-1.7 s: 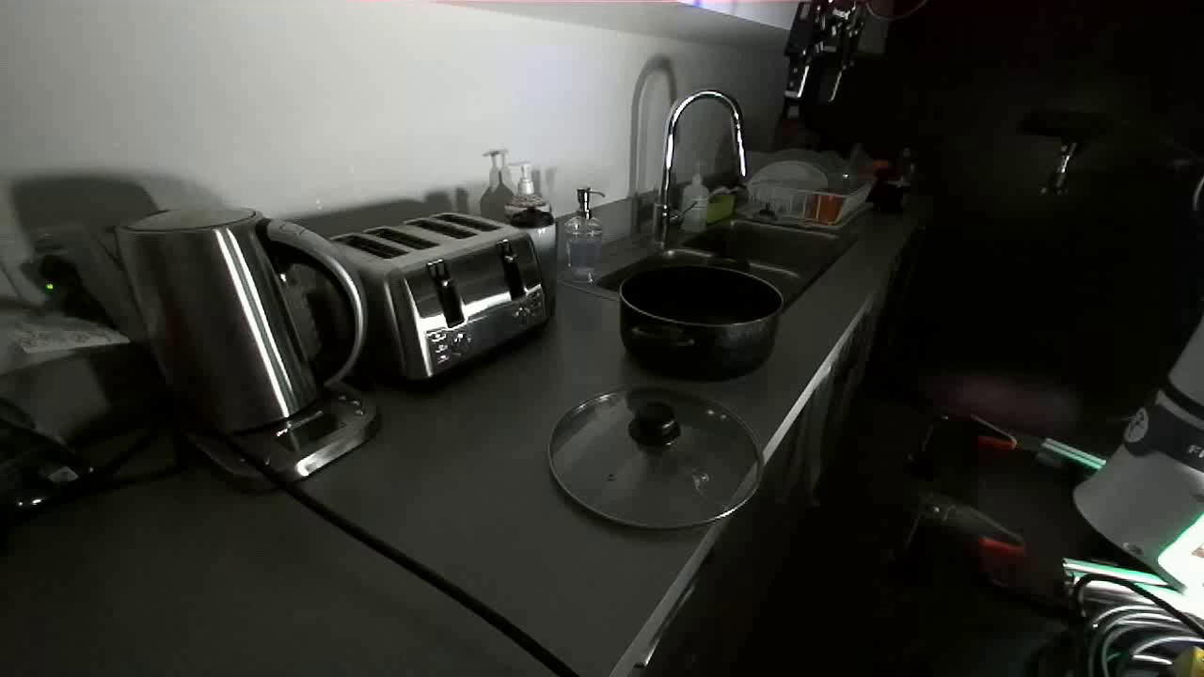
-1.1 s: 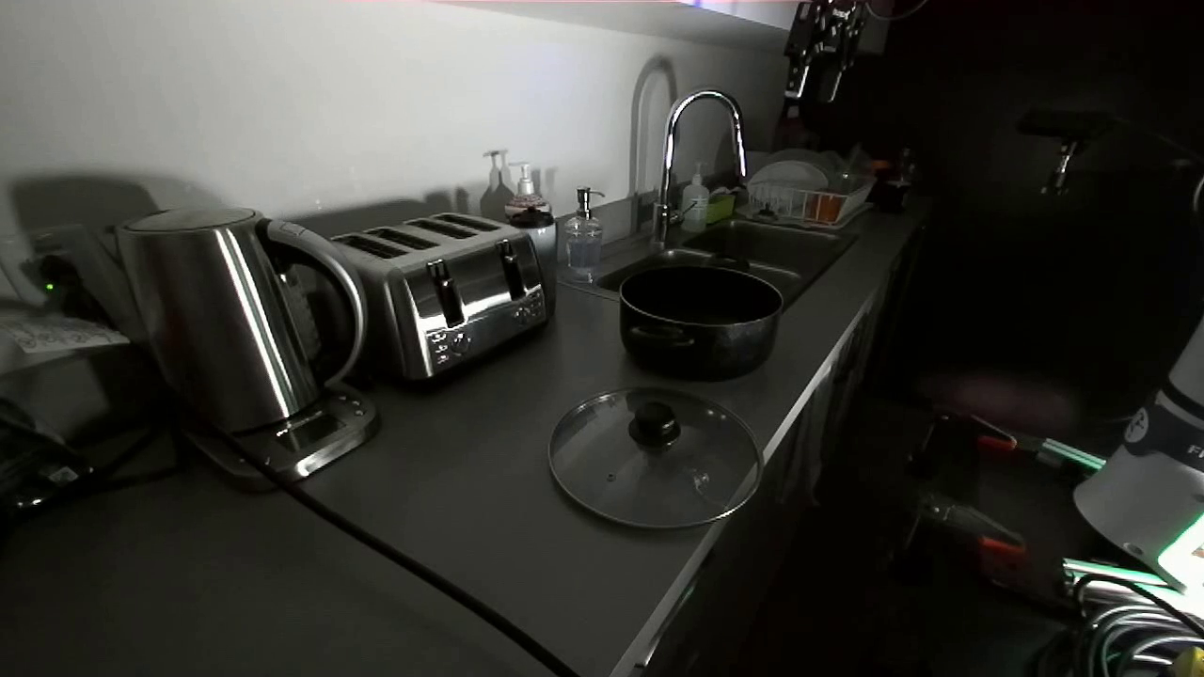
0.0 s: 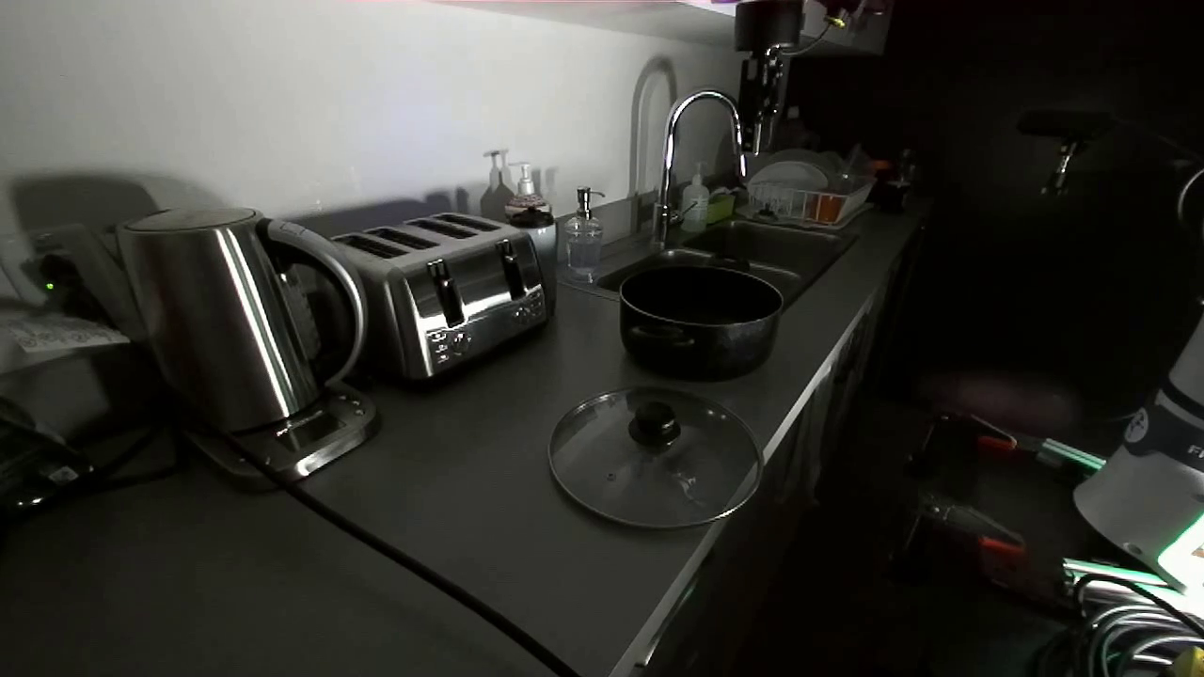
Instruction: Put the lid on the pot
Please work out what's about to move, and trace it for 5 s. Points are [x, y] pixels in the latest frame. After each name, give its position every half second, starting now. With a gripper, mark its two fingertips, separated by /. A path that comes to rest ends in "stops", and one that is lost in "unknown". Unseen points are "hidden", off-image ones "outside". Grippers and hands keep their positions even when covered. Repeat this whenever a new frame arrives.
gripper: [761, 146]/[748, 157] [717, 187]/[725, 210] [678, 227]/[710, 256] [649, 263]/[701, 286] [635, 295]/[701, 305] [627, 322]/[696, 322] [630, 355]/[702, 353] [641, 386]/[715, 383] [649, 397]/[722, 392] [642, 399]/[715, 395] [633, 407]/[706, 405]

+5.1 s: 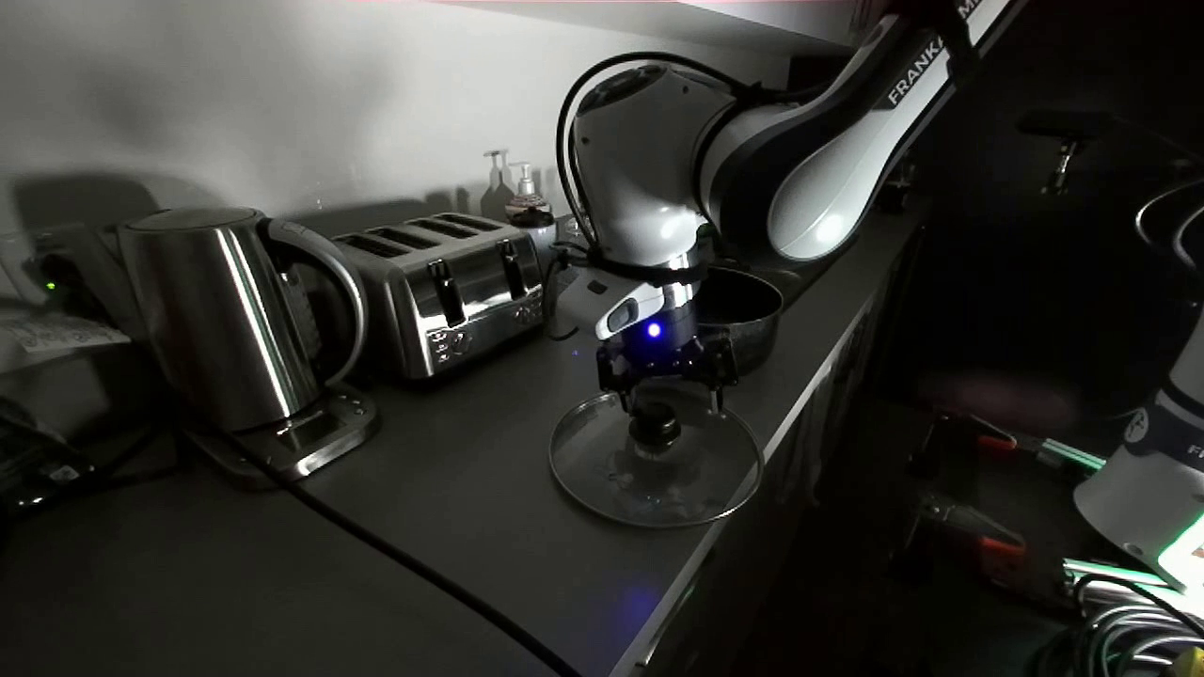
glass lid with black knob: [655, 455] [661, 457] [665, 459] [670, 463] [698, 462] [701, 423] [692, 372] [683, 321] [664, 281] [655, 258] [664, 254]
gripper: [633, 410]/[706, 407] [640, 421]/[695, 420] [643, 422]/[683, 422] [641, 424]/[683, 423] [666, 417]/[712, 414] [693, 398]/[743, 394] [692, 344]/[743, 344] [670, 280]/[718, 289] [647, 230]/[685, 243] [645, 224]/[674, 237] [658, 220]/[681, 232]

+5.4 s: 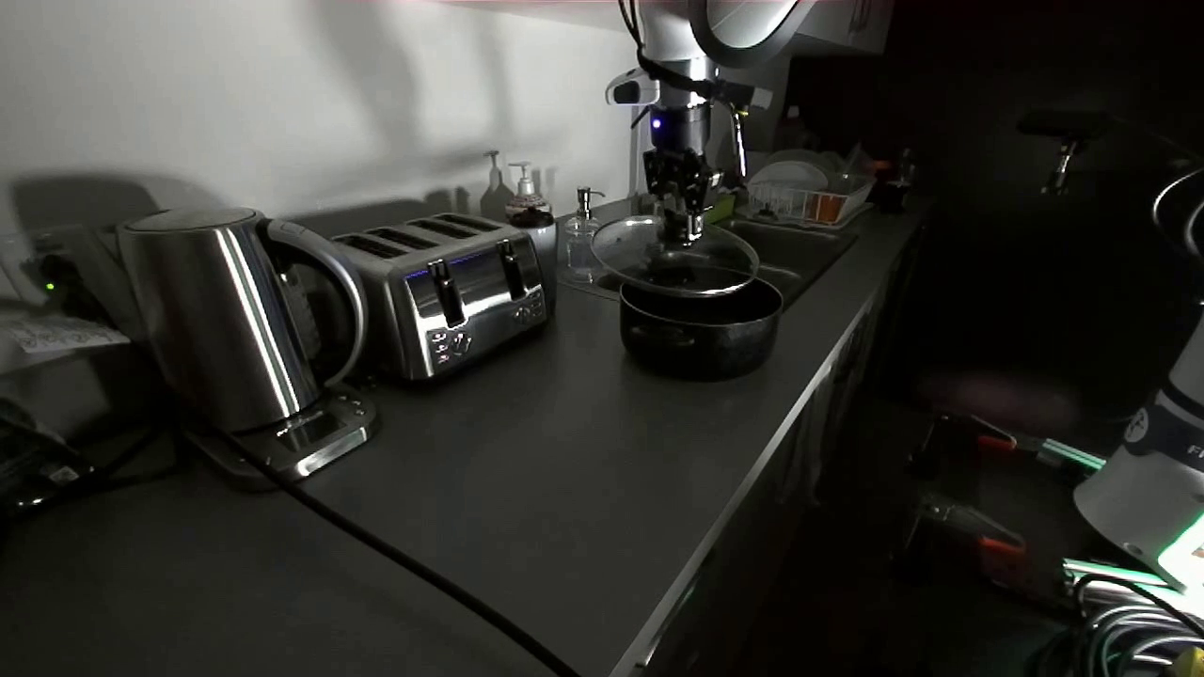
glass lid with black knob: [675, 254] [689, 273] [694, 280] [699, 279] [703, 282] [707, 287] [705, 290] [702, 290] [699, 290] stops
gripper: [671, 225]/[691, 236] [683, 244]/[703, 253] [689, 252]/[708, 259] [694, 249]/[712, 257] [700, 252]/[718, 259] [703, 261]/[721, 267] [701, 265]/[719, 271] [698, 265]/[715, 271] stops

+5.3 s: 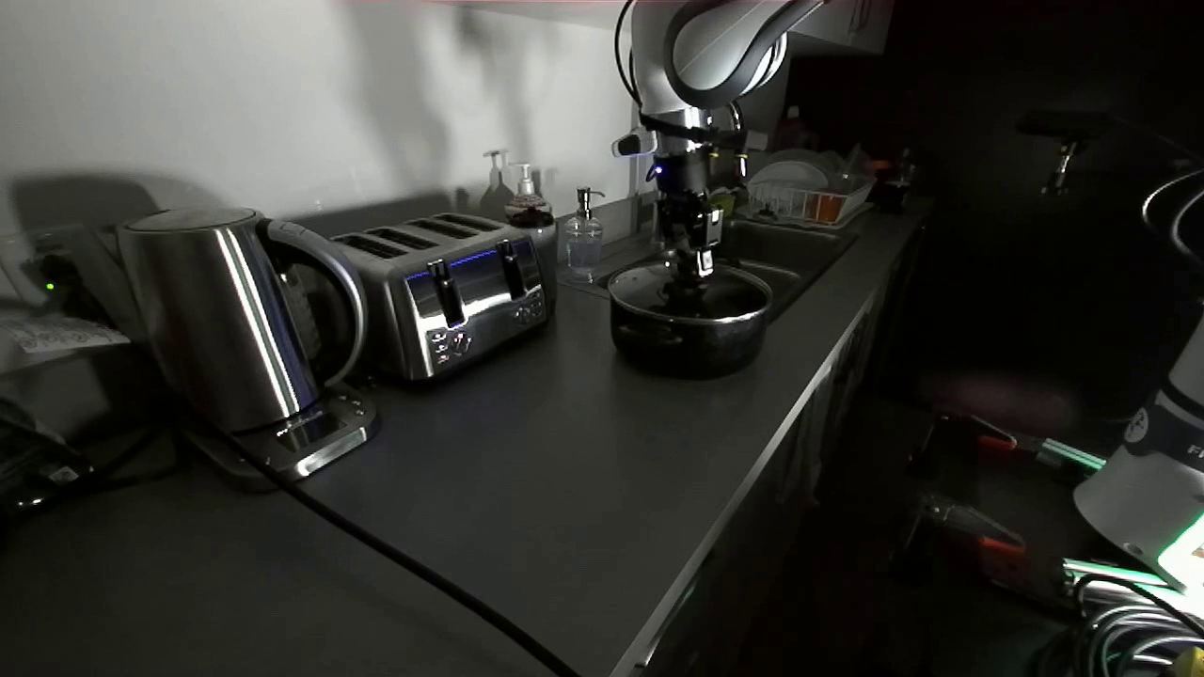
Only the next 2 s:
gripper: [686, 265]/[703, 273] [674, 263]/[696, 274] [668, 262]/[705, 279] [679, 246]/[722, 264] [690, 238]/[738, 256]

